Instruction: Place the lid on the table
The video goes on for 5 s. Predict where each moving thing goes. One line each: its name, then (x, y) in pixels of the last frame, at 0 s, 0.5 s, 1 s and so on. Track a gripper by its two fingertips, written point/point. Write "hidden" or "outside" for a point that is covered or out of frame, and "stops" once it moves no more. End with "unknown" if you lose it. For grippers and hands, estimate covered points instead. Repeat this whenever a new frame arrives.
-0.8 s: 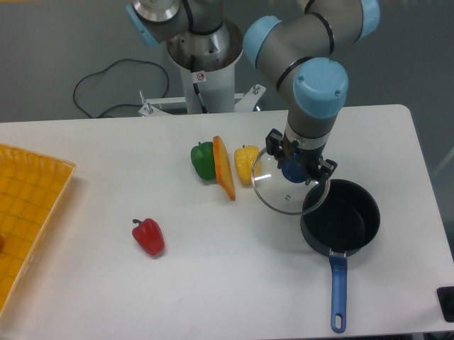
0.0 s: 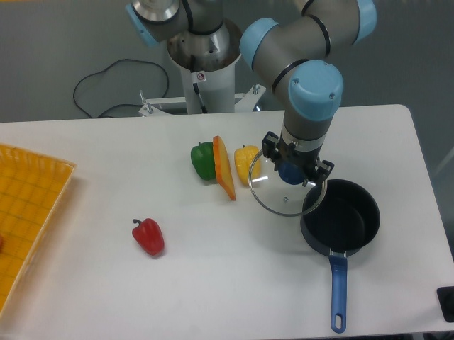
glass lid with blue knob: (287, 182) (280, 197) (273, 212) (259, 229) (248, 242) (245, 249) (245, 252) (244, 253) stops
gripper: (303, 182)/(279, 169) (300, 188)/(275, 176) (292, 206)/(265, 198) (275, 226)/(249, 219) (263, 237)/(237, 231) (261, 244)/(236, 238) (258, 249)/(234, 244) (258, 251)/(233, 245) stops

